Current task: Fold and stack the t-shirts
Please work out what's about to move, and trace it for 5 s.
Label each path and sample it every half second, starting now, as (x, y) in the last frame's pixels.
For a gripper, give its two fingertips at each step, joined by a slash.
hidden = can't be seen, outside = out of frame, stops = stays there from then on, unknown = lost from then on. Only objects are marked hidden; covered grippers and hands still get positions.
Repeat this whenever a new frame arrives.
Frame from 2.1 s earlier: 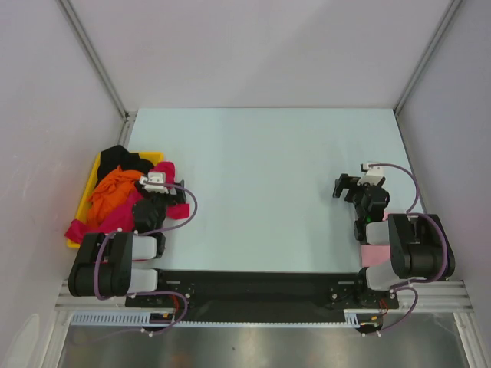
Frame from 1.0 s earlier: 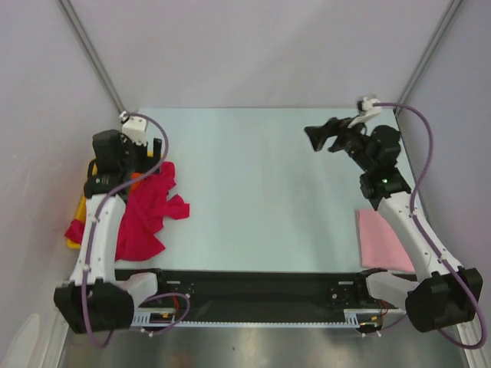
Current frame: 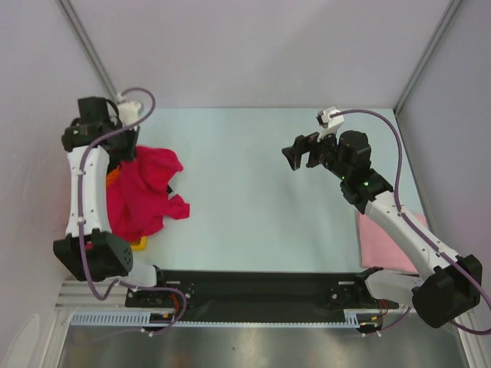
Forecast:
crimson t-shirt: (140, 193) (205, 139) (251, 175) (250, 183) (250, 183) (252, 184) (254, 167) (262, 138) (266, 151) (267, 174) (261, 177)
robot's left gripper: (136, 156)/(136, 156) (211, 97)/(211, 97) (217, 135)/(217, 135) (192, 159)/(207, 169) (209, 181)/(218, 198) (198, 162)/(208, 175) (198, 150)/(198, 150) (162, 97)/(162, 97) (160, 94)/(160, 94) (208, 99)/(208, 99) (195, 109)/(212, 124)
robot's right gripper: (283, 150)/(306, 139) (290, 125)/(314, 118) (302, 154)/(320, 153) (303, 186)/(319, 190) (297, 184)/(307, 190) (300, 181)/(300, 181) (309, 136)/(309, 136) (364, 74)/(364, 74) (392, 62)/(392, 62) (332, 82)/(333, 82) (321, 108)/(345, 114)

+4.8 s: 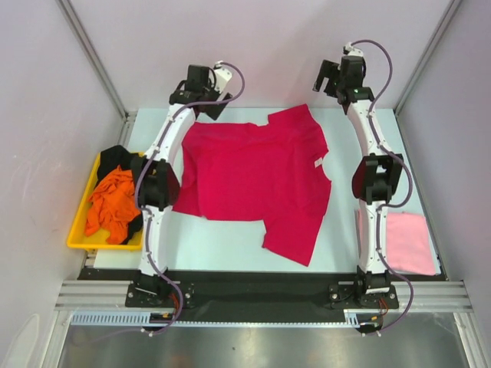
crimson t-shirt: (261, 177) (261, 177) (260, 177) (263, 177) (266, 177) (271, 161) (267, 133) (274, 158) (265, 88) (276, 115) (276, 165)
robot's left gripper: (197, 96)/(217, 111) (176, 170)/(186, 186) (175, 190)/(183, 208) (182, 196)/(189, 216) (181, 204)/(183, 216) (179, 197)/(179, 197) (134, 104)/(134, 104) (153, 78)/(153, 78) (154, 37)/(154, 37) (166, 81)/(166, 81) (177, 190)/(177, 190)
robot's right gripper: (317, 85)/(339, 91) (317, 166)/(341, 171) (309, 233)/(325, 237) (335, 226)/(335, 226) (339, 224)/(339, 224) (342, 197)/(342, 197) (401, 100)/(401, 100) (376, 67)/(376, 67) (374, 27)/(374, 27) (379, 80)/(379, 80) (355, 204)/(355, 204)

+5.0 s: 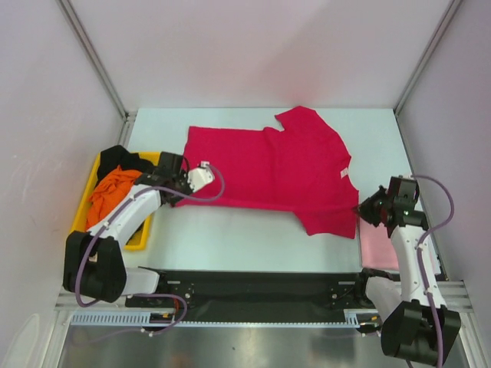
crimson t-shirt: (275, 169) (275, 168) (274, 160) (274, 159) (274, 159) (275, 162) (273, 172) stops
robot's left gripper: (177, 195)/(177, 195) (181, 184)/(181, 184) (188, 161)/(188, 161) (178, 145)/(187, 157) (182, 175)/(188, 190) (185, 188)/(185, 188) (177, 206)/(183, 218) (180, 130)/(192, 140) (175, 142)/(191, 146) (185, 148)/(193, 149) (190, 148)/(190, 148)
robot's right gripper: (354, 208)/(354, 208) (348, 195)/(348, 195) (345, 162)/(345, 162) (349, 161)/(361, 169) (349, 186)/(360, 193) (362, 194)/(362, 194) (361, 203)/(366, 208) (357, 123)/(368, 129) (323, 129)/(333, 133) (314, 130)/(319, 131) (323, 131)/(323, 131)

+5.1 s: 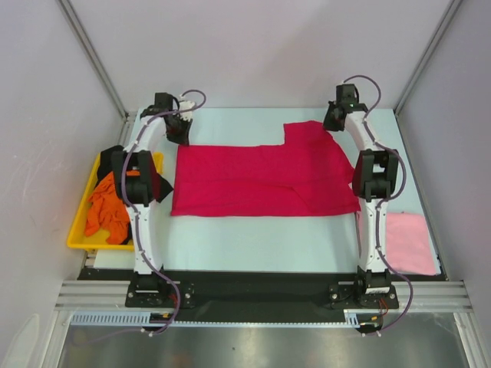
crimson t-shirt: (272, 176) (265, 183) (265, 190) (262, 180) (262, 183) (262, 185) (259, 179) (262, 181) stops
robot's left gripper: (189, 145)/(189, 145) (183, 155)/(183, 155) (180, 174)/(180, 174) (180, 129)/(180, 129) (182, 162)/(182, 162) (181, 167)/(181, 167) (179, 143)/(179, 143) (183, 156)/(183, 156) (183, 165)/(183, 165) (180, 146)/(192, 156) (275, 147)/(283, 155)
robot's right gripper: (325, 129)/(325, 129) (336, 150)/(336, 150) (337, 188)/(337, 188) (338, 131)/(338, 131) (337, 166)/(337, 166) (337, 182)/(337, 182) (335, 155)/(335, 155) (335, 166)/(335, 166) (337, 175)/(337, 175) (341, 169)/(349, 174) (337, 159)/(343, 163)

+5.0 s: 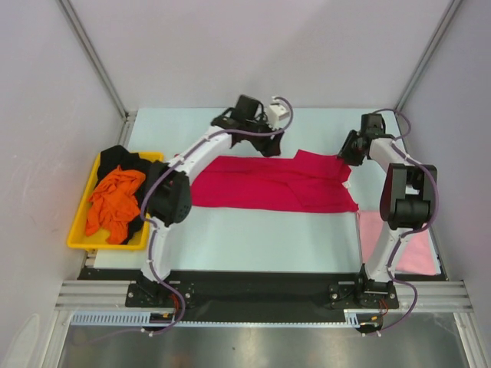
robot's left gripper: (271, 144)/(279, 153) (287, 157)/(297, 163) (290, 165)/(295, 167) (293, 167)/(293, 167) (294, 164)/(294, 164) (286, 171)/(293, 175) (290, 171)/(294, 174) (292, 176)/(292, 176) (287, 179)/(288, 179) (275, 160)/(286, 166) (187, 148)/(202, 154)
robot's right gripper: (337, 158)/(344, 162) (336, 163)/(339, 165) (336, 164)/(336, 164) (338, 164)/(338, 164) (338, 169)/(338, 169) (334, 182)/(334, 182) (337, 178)/(337, 178) (339, 176)/(339, 176) (339, 178)/(339, 178) (341, 178)/(350, 183) (343, 198)/(353, 203)

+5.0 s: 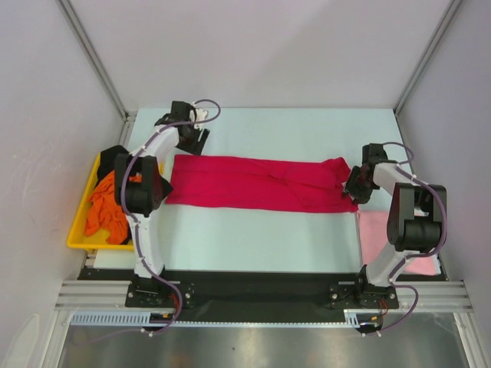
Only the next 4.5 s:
robot's left gripper: (185, 149)/(201, 155) (196, 169)/(202, 173) (214, 209)/(218, 218) (235, 236)/(239, 248) (227, 228)/(233, 239) (212, 240)/(219, 249) (235, 251)/(240, 260) (232, 233)/(236, 249) (214, 232)/(213, 257) (221, 233)/(217, 258)
robot's right gripper: (343, 198)/(352, 202) (345, 180)/(345, 180) (322, 135)/(322, 135) (303, 123)/(303, 124) (320, 110)/(328, 118) (311, 140)/(317, 146) (300, 127)/(300, 127) (321, 124)/(331, 133) (295, 224)/(307, 228) (284, 253)/(287, 254)

